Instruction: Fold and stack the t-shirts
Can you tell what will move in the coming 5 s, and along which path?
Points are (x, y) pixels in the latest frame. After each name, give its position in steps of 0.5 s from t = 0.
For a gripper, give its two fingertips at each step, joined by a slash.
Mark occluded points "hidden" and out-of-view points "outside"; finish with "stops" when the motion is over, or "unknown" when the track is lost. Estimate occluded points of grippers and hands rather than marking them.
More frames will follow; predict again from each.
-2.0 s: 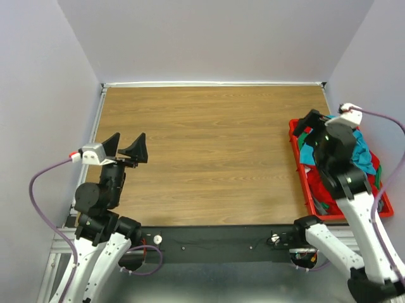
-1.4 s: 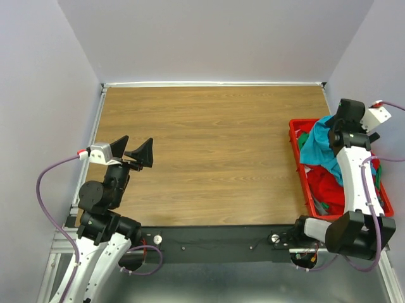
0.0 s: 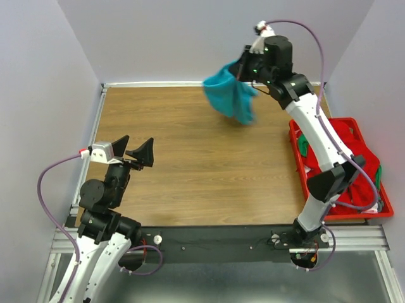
turquoise t-shirt: (230, 93) (176, 159) (176, 164) (175, 164) (182, 164) (194, 164) (199, 165) (201, 165) (201, 165) (204, 167) (202, 172)
robot's left gripper: (130, 135)/(151, 137) (131, 135)/(153, 137) (136, 148)/(155, 142) (153, 161)/(167, 154) (163, 172)/(177, 164) (181, 154)/(195, 149) (164, 161)/(179, 154) (170, 157)/(181, 153) (169, 160)/(180, 155) (169, 160)/(180, 156) (157, 166)/(168, 160)
robot's right gripper: (230, 68)/(230, 68) (219, 126)/(230, 124) (208, 167)/(216, 163) (208, 178)/(216, 174) (214, 185)/(222, 181) (194, 219)/(202, 213) (211, 159)/(217, 156) (227, 143)/(233, 143) (229, 145)/(231, 145) (250, 145)/(250, 145) (266, 157)/(273, 158)

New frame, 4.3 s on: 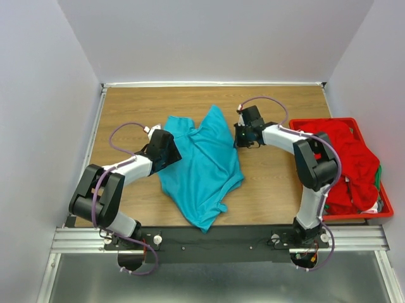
turquoise t-shirt: (202, 165) (207, 170) (197, 174) stops
robot's left gripper: (169, 160)/(180, 156) (167, 162)/(178, 157) (153, 161)/(166, 156) (155, 143)/(167, 139) (148, 142)/(161, 140) (143, 146)/(158, 143) (143, 145)/(158, 142) (143, 144)/(158, 141) (151, 132)/(163, 130) (157, 134)/(166, 132) (166, 135)/(166, 135)
robot's right gripper: (234, 146)/(234, 146) (265, 158)/(265, 158) (258, 146)/(265, 147) (249, 137)/(255, 138) (260, 128)/(266, 129) (264, 124)/(272, 125) (259, 127)/(265, 127) (263, 127)/(263, 127) stops

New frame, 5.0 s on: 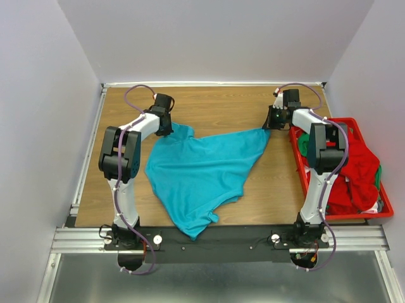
turquoise t-shirt: (199, 172) (193, 129) (196, 116) (199, 123) (207, 163) (203, 159) (204, 158) (204, 163) (204, 166) stops
robot's left gripper: (166, 135)/(166, 135) (148, 77)/(148, 77) (93, 51)/(93, 51) (91, 79)/(91, 79) (149, 97)/(149, 97) (159, 107)/(159, 107) (154, 107)/(154, 107) (151, 115)/(151, 115) (151, 123)/(151, 123) (151, 132)/(151, 132) (150, 130)/(150, 130)
robot's right gripper: (263, 128)/(263, 128) (268, 94)/(268, 94) (296, 55)/(296, 55) (312, 80)/(312, 80) (275, 106)/(275, 106) (265, 116)/(265, 116) (267, 113)/(267, 113) (269, 123)/(269, 123) (271, 127)/(271, 127) (270, 134)/(270, 134) (270, 136)/(270, 136)

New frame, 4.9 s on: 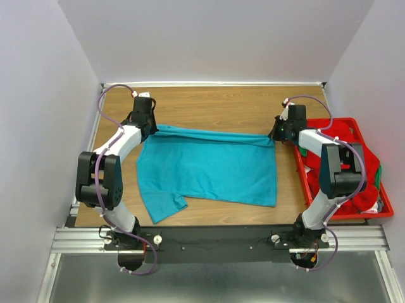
robot's left gripper: (150, 129)/(150, 129) (149, 141)/(151, 140) (140, 139)/(152, 136) (129, 133)/(147, 128) (128, 136)/(148, 130) (127, 136)/(147, 130) (127, 136)/(147, 131) (129, 138)/(148, 132) (142, 153)/(158, 147) (151, 161)/(164, 155) (157, 159)/(164, 155)
robot's right gripper: (270, 136)/(270, 136) (270, 141)/(271, 141) (267, 139)/(272, 140) (209, 130)/(214, 128) (183, 134)/(191, 132) (176, 140)/(182, 139) (176, 156)/(180, 154) (186, 164)/(191, 161) (230, 138)/(238, 137) (236, 145)/(243, 144) (236, 145)/(243, 144)

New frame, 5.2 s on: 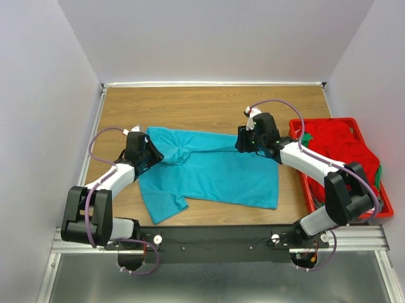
robot's left gripper: (160, 157)/(163, 155) (162, 163)/(163, 163) (150, 162)/(159, 156) (154, 154)/(160, 150) (158, 156)/(163, 154) (157, 156)/(162, 154) (156, 157)/(161, 154) (152, 153)/(161, 147) (154, 138)/(161, 134) (142, 140)/(148, 136) (141, 140)/(148, 136)
robot's right gripper: (236, 145)/(243, 144) (232, 147)/(239, 146) (196, 155)/(200, 154) (186, 158)/(192, 159) (184, 157)/(189, 158) (188, 161)/(188, 161) (192, 161)/(192, 161) (195, 159)/(200, 159) (245, 133)/(250, 134) (262, 132)/(267, 133) (260, 137)/(265, 137)

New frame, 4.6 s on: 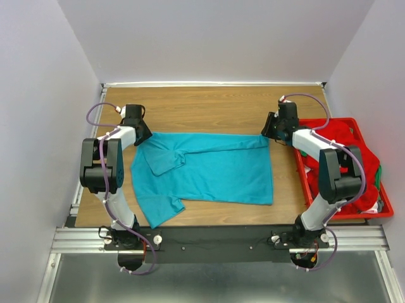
turquoise t-shirt: (199, 172) (199, 172) (199, 172) (199, 172) (199, 172) (199, 172) (199, 173) (201, 171) (204, 160) (207, 145) (209, 143)
robot's left gripper: (142, 140)/(148, 136) (141, 140)/(148, 136) (141, 140)/(148, 136) (141, 140)/(148, 136) (142, 140)/(149, 136) (142, 140)/(149, 137) (142, 140)/(148, 137) (142, 141)/(148, 137) (142, 135)/(148, 132) (142, 119)/(151, 114) (125, 128)/(139, 120)
robot's right gripper: (262, 132)/(268, 134) (260, 137)/(264, 138) (264, 139)/(264, 139) (265, 149)/(266, 149) (260, 144)/(266, 145) (246, 149)/(253, 150) (255, 154)/(261, 156) (259, 144)/(263, 145) (263, 129)/(267, 131) (261, 112)/(267, 114) (265, 120)/(280, 123)

